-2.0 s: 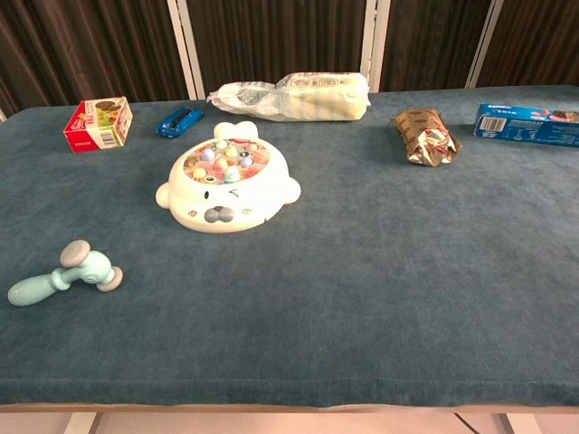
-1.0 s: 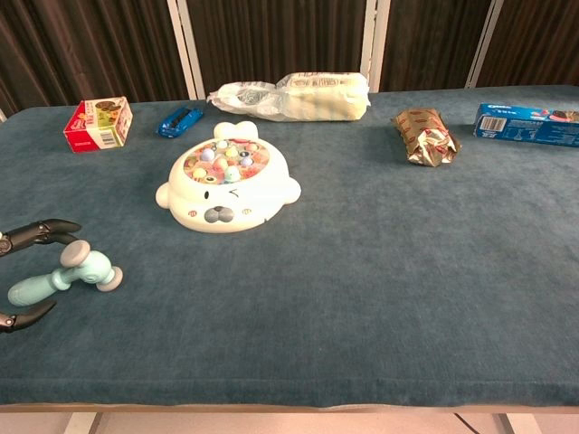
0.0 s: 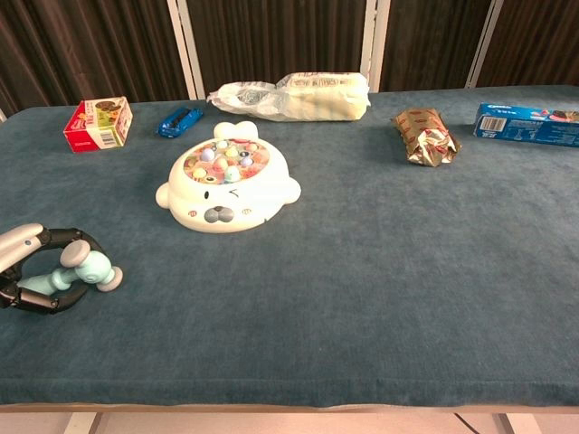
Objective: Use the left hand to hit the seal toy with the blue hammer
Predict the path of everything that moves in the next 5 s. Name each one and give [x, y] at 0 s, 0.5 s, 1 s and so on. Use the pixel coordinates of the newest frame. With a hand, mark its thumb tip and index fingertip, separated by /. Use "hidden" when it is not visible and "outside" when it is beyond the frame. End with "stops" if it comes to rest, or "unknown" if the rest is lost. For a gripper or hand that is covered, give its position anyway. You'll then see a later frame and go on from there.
light blue toy hammer: [69, 275] [69, 275] [69, 273] [67, 273] [59, 270] [47, 244] [17, 189] [79, 143] [165, 126] [197, 135] [205, 144]
left robot hand: [88, 284]/[107, 258] [82, 281]/[95, 255] [75, 278]/[79, 254] [76, 277]/[73, 256] [69, 275]/[68, 255] [56, 250]/[56, 227] [25, 195]/[18, 173] [83, 150]/[82, 125] [172, 131]/[170, 110] [206, 139]/[202, 118] [214, 149]/[210, 129]

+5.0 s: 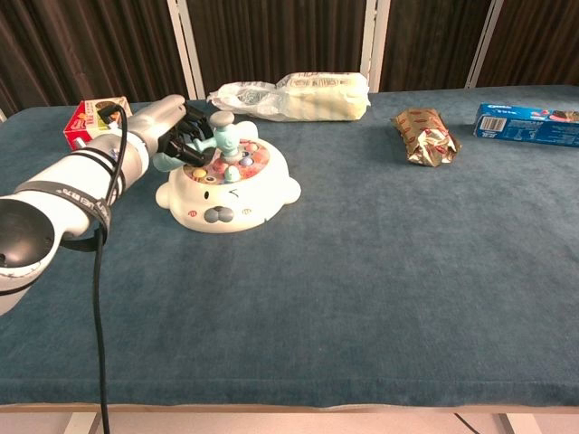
light blue toy hammer: [205, 144] [199, 147] [189, 131] [180, 130] [183, 135] [183, 129] [150, 165] [130, 213] [129, 227] [121, 229] [119, 231]
left robot hand: [214, 149]/[210, 129] [206, 151]/[203, 133] [197, 135]/[193, 116] [188, 135]/[184, 115] [191, 140]/[187, 120] [192, 134]/[188, 114] [159, 172]/[159, 150] [139, 219]/[140, 197] [139, 232]/[139, 210] [132, 236]/[133, 212] [130, 238]/[133, 209]

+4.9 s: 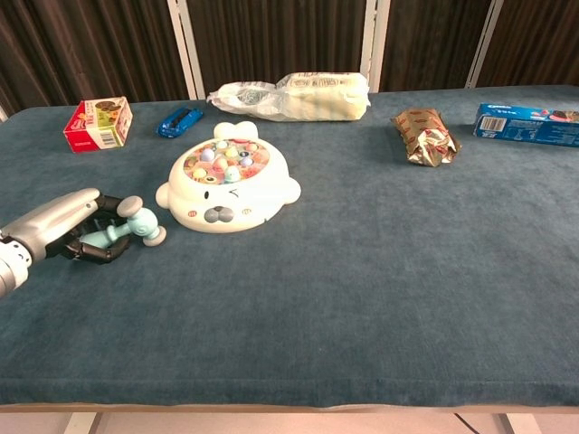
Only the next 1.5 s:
left robot hand: [129, 238]/[132, 212] [130, 241]/[139, 202] [128, 242]/[142, 197] [128, 232]/[139, 184]

